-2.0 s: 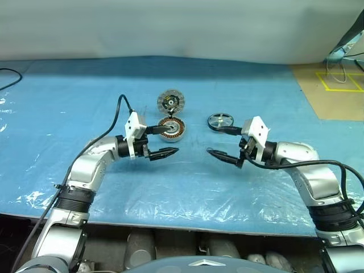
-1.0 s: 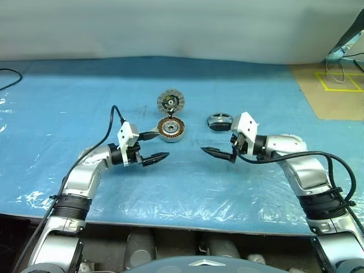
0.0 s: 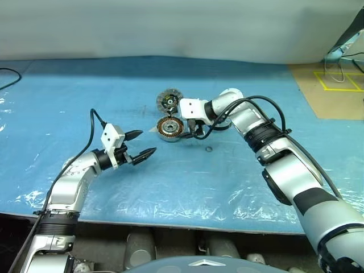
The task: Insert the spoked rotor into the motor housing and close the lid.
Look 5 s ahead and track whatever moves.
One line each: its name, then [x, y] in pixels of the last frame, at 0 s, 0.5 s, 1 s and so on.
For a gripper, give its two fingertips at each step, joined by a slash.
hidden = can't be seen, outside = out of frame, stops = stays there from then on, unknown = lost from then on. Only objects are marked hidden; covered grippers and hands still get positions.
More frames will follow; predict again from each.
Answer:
motor housing with copper windings: [170, 129] [169, 129] [168, 128] [167, 129] [177, 137] [180, 147] [180, 147] [181, 147] stops
round lid with circuit board: [170, 101] [169, 101] [168, 101] [166, 101] [176, 109] [183, 118] [183, 118] [185, 118] [188, 118] stops
left gripper: [143, 131]/[157, 148] [147, 128]/[161, 144] [149, 126]/[163, 143] [140, 130]/[155, 146] [143, 134]/[158, 150] [151, 137]/[163, 154] [152, 137]/[164, 154] [152, 135]/[164, 151] [164, 131]/[175, 151] [174, 143]/[181, 165] [172, 145]/[179, 168]
right gripper: [175, 114]/[175, 136] [172, 125]/[171, 150] [173, 122]/[172, 146] [170, 128]/[172, 140] [179, 135]/[181, 148] [182, 144]/[184, 158] [181, 142]/[183, 163] [182, 135]/[188, 161] [217, 126]/[208, 144] [215, 139]/[203, 153] [210, 144]/[202, 155]

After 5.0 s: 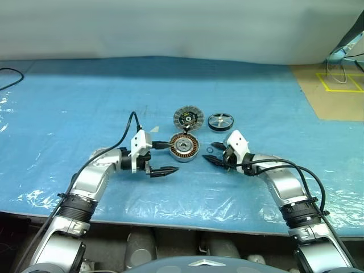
small dark ring washer: [210, 150] [210, 150] [188, 140] [182, 139] [183, 143] stops
left gripper: [172, 145]/[179, 168] [172, 146]/[179, 169] [168, 142]/[176, 164] [168, 144]/[177, 165] [167, 144]/[177, 165] [168, 142]/[178, 163] [168, 143]/[178, 163] [167, 144]/[177, 165] [168, 143]/[178, 164] [170, 141]/[180, 162] [170, 140]/[180, 161]
right gripper: [210, 144]/[202, 155] [210, 147]/[207, 152] [188, 137]/[186, 143] [180, 135]/[180, 142] [183, 140]/[181, 145] [183, 140]/[181, 146] [182, 141]/[181, 146] [181, 141]/[180, 146] [182, 141]/[181, 146] [184, 136]/[180, 147] [182, 136]/[179, 143]

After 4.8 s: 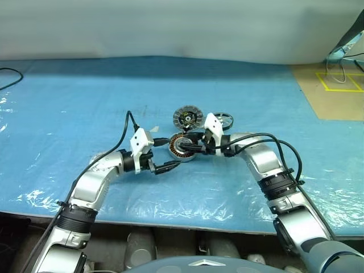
right gripper: [183, 135]/[179, 146] [181, 136]/[180, 139] [180, 139]/[179, 142] [180, 140]/[179, 143] [178, 140]/[177, 143] [178, 136]/[177, 138] [178, 130]/[177, 132] [178, 136]/[177, 138] [179, 140]/[178, 142] stops

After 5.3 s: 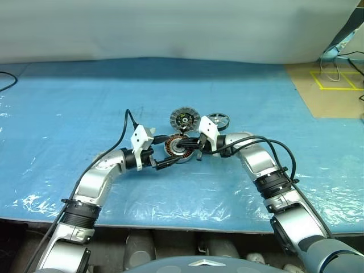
left gripper: [172, 137]/[183, 156] [169, 139]/[179, 158] [171, 136]/[181, 155] [169, 138]/[180, 157] [174, 134]/[185, 154] [174, 131]/[185, 151] [167, 141]/[178, 160] [166, 144]/[177, 163] [167, 142]/[177, 162] stops

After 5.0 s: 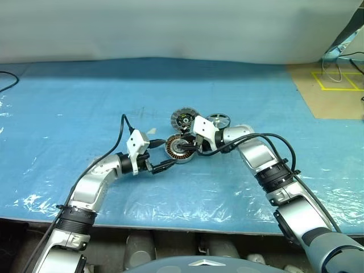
right gripper: [181, 136]/[177, 147] [179, 141]/[178, 145] [178, 138]/[177, 140] [177, 136]/[177, 138] [180, 140]/[180, 143] [183, 139]/[182, 142] [179, 140]/[179, 143] stops

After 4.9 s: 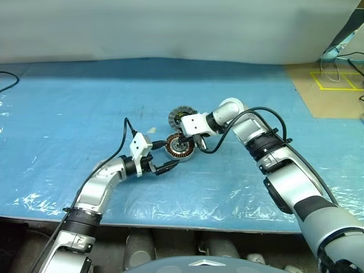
right gripper: [179, 139]/[179, 142] [179, 139]/[180, 142] [179, 142]/[180, 144] [178, 142]/[179, 144] [177, 140]/[178, 143] [176, 140]/[176, 143] [172, 140]/[173, 143] [173, 142]/[173, 145] [176, 136]/[176, 139] [180, 139]/[182, 144] [177, 133]/[185, 149]

